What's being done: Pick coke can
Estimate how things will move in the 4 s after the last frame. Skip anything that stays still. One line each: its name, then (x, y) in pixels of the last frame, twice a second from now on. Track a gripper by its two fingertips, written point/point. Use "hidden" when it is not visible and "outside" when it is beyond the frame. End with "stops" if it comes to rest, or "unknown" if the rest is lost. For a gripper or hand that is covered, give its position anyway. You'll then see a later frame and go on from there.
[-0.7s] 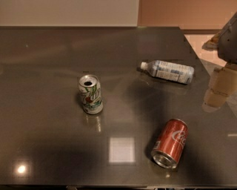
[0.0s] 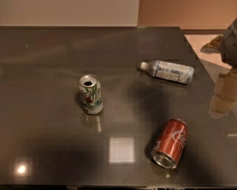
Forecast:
red coke can: (170, 144) (170, 144) (170, 144) (170, 144) (170, 144) (169, 143) (169, 143) (163, 121) (156, 99)
robot gripper: (201, 51)/(216, 117) (189, 70)/(227, 139) (177, 86)/(228, 150) (166, 99)/(225, 155) (154, 112)/(222, 160) (156, 120)/(206, 153) (159, 129)/(190, 145) (154, 106)/(183, 124) (149, 83)/(176, 102)

